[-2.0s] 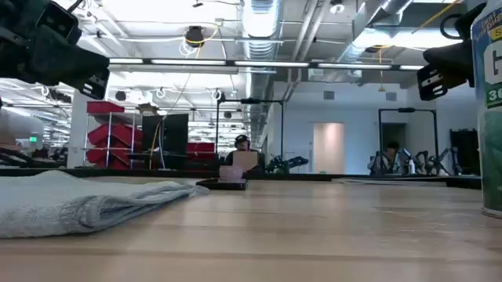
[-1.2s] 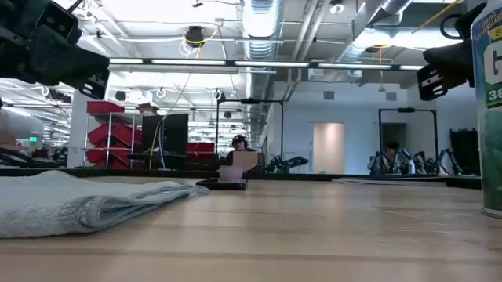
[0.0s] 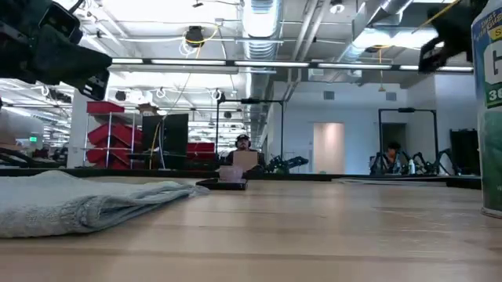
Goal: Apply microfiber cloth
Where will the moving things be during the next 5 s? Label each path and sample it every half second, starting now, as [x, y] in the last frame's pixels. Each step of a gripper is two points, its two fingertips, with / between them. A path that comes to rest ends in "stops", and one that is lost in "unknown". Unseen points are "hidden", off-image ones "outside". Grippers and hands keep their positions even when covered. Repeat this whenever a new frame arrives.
black smartphone: [222, 184] [222, 184] [222, 184] [222, 184] [222, 184] [222, 184] [222, 184] [227, 185] [246, 185] [261, 186] [263, 186]
left gripper: [111, 59]/[111, 62] [116, 59]/[116, 63] [128, 65]/[128, 68] [128, 64]/[128, 68] [128, 65]/[128, 69] [128, 66]/[128, 70] [129, 67]/[129, 70] [129, 72]/[129, 76] [134, 103]/[133, 108] [144, 131]/[139, 139] [162, 144]/[155, 156]
right gripper: [428, 12]/[428, 16] [397, 24]/[398, 27] [339, 97]/[342, 98] [275, 105]/[277, 107] [237, 145]/[240, 147] [224, 166]/[227, 168] [227, 174]/[230, 176] [232, 179]/[235, 180] [251, 179]/[254, 180] [266, 180]/[270, 181] [270, 181]/[273, 182]

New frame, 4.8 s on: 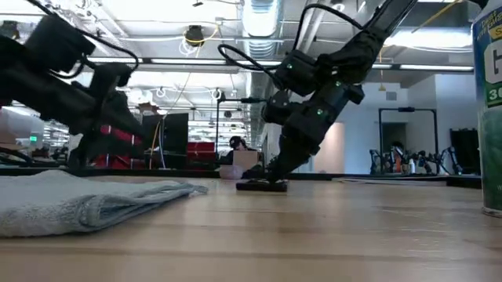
black smartphone: [262, 186] [265, 186] [269, 187] [279, 187] [294, 187] [309, 187] [309, 187] [306, 187] [302, 187] [298, 187] [291, 187]
left gripper: [151, 139]/[144, 152] [179, 151]/[173, 162] [207, 162]/[202, 172] [226, 163]/[220, 174] [238, 157]/[231, 171] [249, 152]/[242, 168] [261, 164]/[251, 178] [269, 167]/[257, 181] [277, 162]/[263, 176] [276, 164]/[262, 178] [268, 169]/[255, 184]
right gripper: [268, 181]/[271, 182] [272, 182]/[275, 183] [275, 182]/[279, 184] [284, 174]/[287, 176] [296, 161]/[300, 162] [309, 147]/[312, 149] [326, 176]/[330, 178] [327, 187]/[331, 189] [322, 186]/[326, 188] [317, 186]/[320, 187] [310, 184]/[313, 185]

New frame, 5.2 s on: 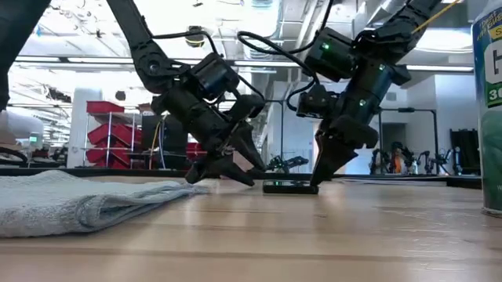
black smartphone: [290, 187] [288, 187] [276, 186] [271, 186] [267, 185] [265, 185] [265, 186] [284, 189] [284, 189] [284, 189] [263, 184]
left gripper: [266, 170]/[253, 185] [269, 169]/[256, 183] [270, 169]/[256, 184] [270, 169]/[257, 184] [272, 167]/[259, 182] [273, 167]/[259, 180] [270, 168]/[256, 182] [270, 163]/[257, 179] [253, 172]/[239, 189] [263, 172]/[247, 189] [263, 172]/[247, 188]
right gripper: [310, 185]/[313, 186] [312, 186]/[315, 189] [302, 187]/[305, 189] [298, 187]/[302, 190] [290, 187]/[295, 189] [286, 186]/[290, 188] [294, 187]/[298, 190] [307, 186]/[311, 189] [307, 186]/[311, 189] [307, 186]/[311, 189] [291, 188]/[295, 190]

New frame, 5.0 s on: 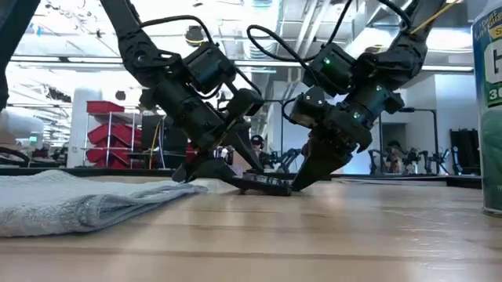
black smartphone: [263, 184] [260, 175] [260, 168] [248, 156] [236, 143] [244, 135] [251, 127] [251, 129] [251, 130] stops
left gripper: [263, 172]/[247, 188] [264, 172]/[257, 179] [276, 163]/[269, 169] [259, 151]/[253, 155] [242, 139]/[238, 141] [252, 129]/[247, 132] [261, 119]/[257, 124] [260, 121]/[256, 126] [258, 124]/[254, 128] stops
right gripper: [291, 188]/[295, 190] [285, 188]/[290, 190] [289, 183]/[293, 186] [283, 163]/[287, 166] [278, 143]/[281, 145] [277, 144]/[280, 146] [276, 145]/[279, 147] [276, 143]/[279, 146] stops

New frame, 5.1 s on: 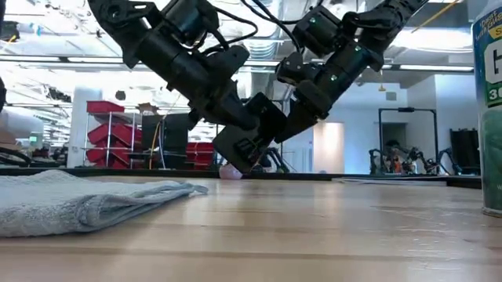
black smartphone: [251, 133] [267, 141] [268, 120] [264, 78] [265, 80] [267, 84] [269, 86] [272, 82] [274, 79] [272, 82] [265, 80]
green Gust duster can: [494, 107] [494, 107] [494, 107] [494, 107] [494, 107] [494, 107] [494, 107] [492, 107] [469, 106] [432, 106] [420, 107]
left gripper: [256, 126]/[252, 130] [265, 145]/[262, 146] [269, 123]/[266, 126] [267, 80]/[265, 83] [272, 81]/[270, 85] [272, 85]/[270, 89] [272, 87]/[270, 91] [273, 84]/[271, 88] [274, 81]/[272, 85] [273, 85]/[271, 87] [269, 85]/[268, 81]
right gripper: [275, 139]/[278, 142] [249, 85]/[252, 88] [273, 59]/[276, 61] [324, 25]/[327, 28] outside outside outside outside outside outside outside

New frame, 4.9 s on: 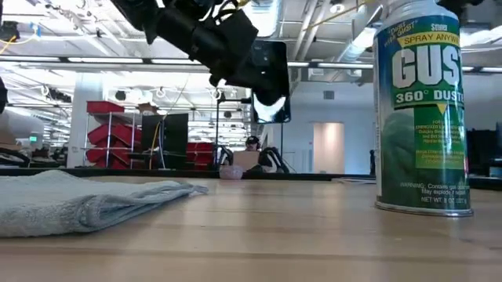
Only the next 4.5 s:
black smartphone: [269, 81] [247, 74] [231, 60] [232, 62] [235, 60] [245, 58] [245, 69] [255, 65] [251, 64] [244, 65]
left gripper: [275, 86]/[273, 83] [248, 78]/[249, 74] [234, 67]/[237, 63] [236, 68]/[239, 64] [240, 65]/[242, 61] [251, 63]/[253, 59] [252, 79]/[255, 74] [264, 77]/[266, 72] [259, 76]/[262, 71] [252, 78]/[255, 73]

